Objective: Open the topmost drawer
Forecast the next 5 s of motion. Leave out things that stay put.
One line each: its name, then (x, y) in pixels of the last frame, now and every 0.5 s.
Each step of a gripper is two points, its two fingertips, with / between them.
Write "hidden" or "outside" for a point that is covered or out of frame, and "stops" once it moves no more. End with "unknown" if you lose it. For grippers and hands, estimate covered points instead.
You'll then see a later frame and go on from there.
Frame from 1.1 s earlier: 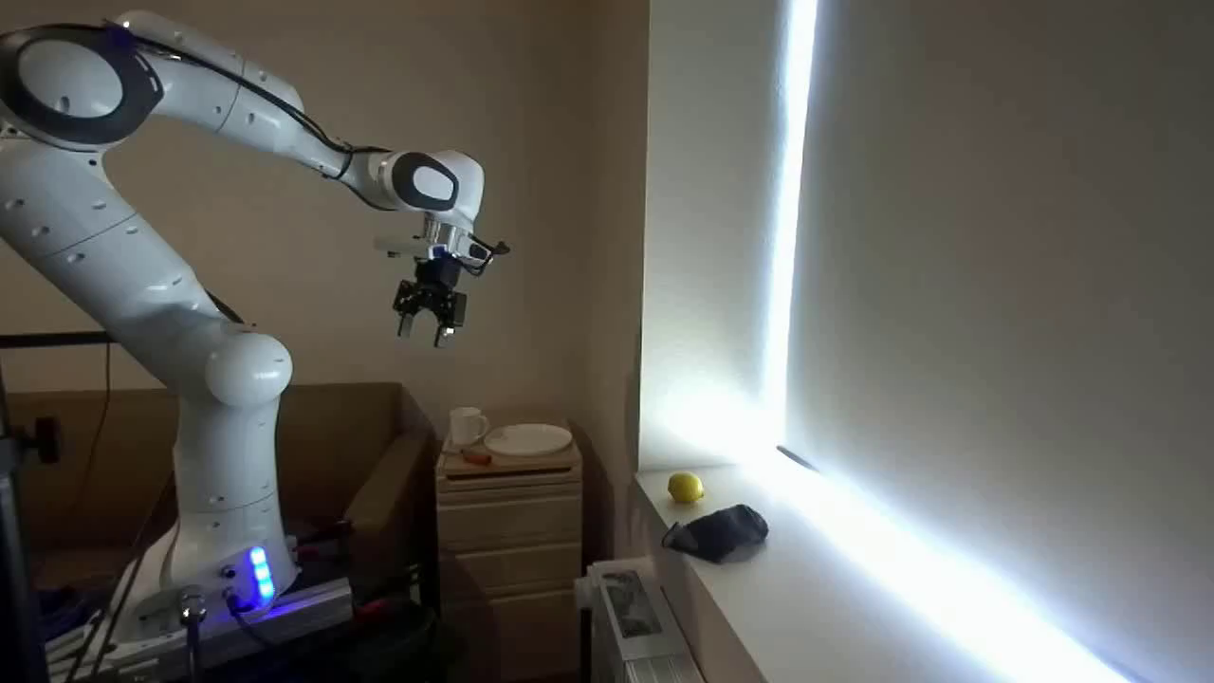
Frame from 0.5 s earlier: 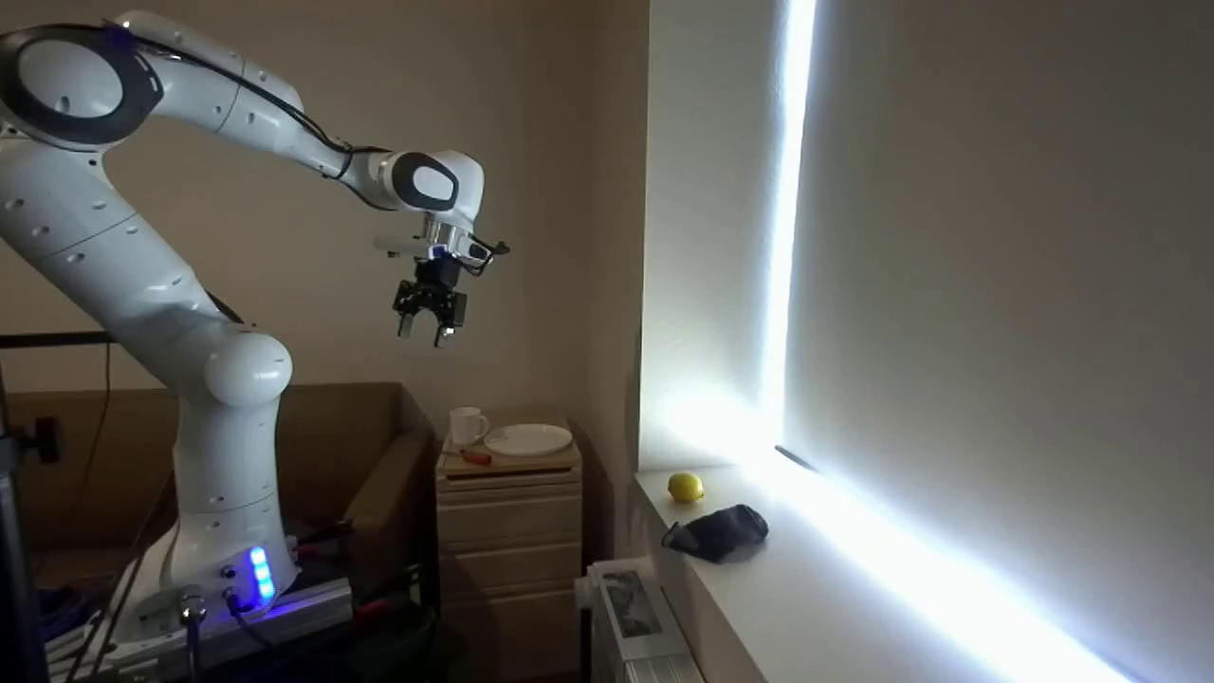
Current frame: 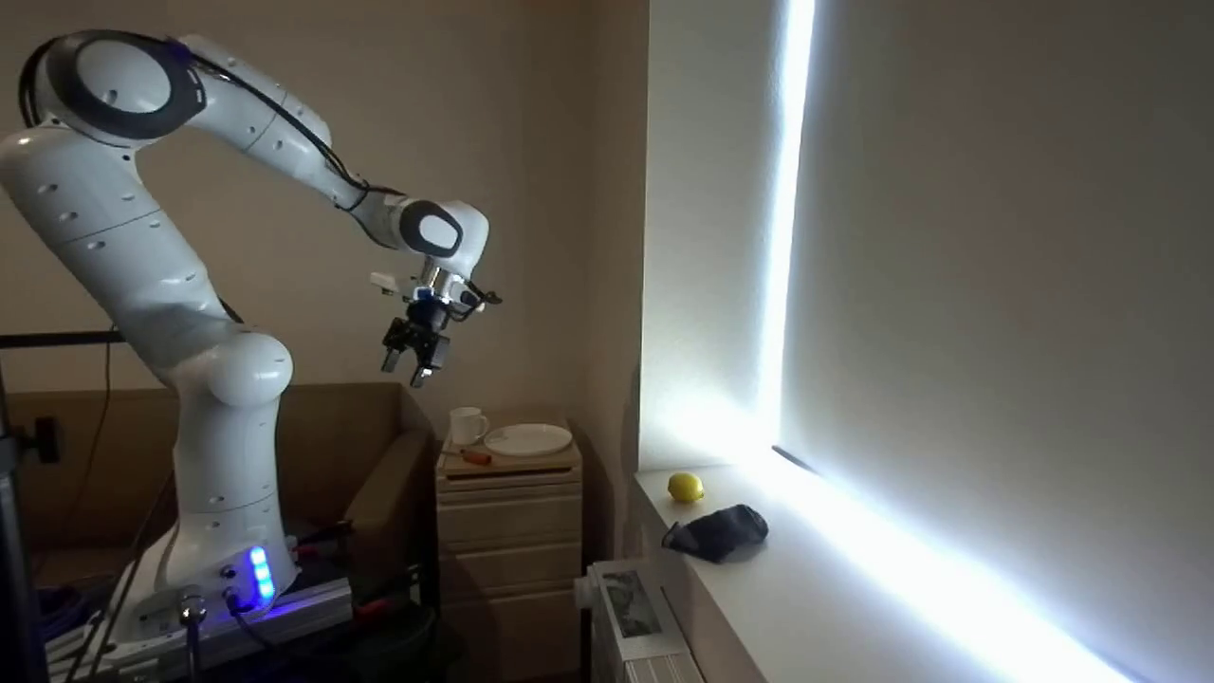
gripper: (417, 386)/(389, 373) (425, 429)/(402, 423) (434, 420)/(411, 417) (465, 450)/(452, 441) (483, 493)/(481, 477) (484, 490)/(484, 472) (507, 488)/(510, 468) stops

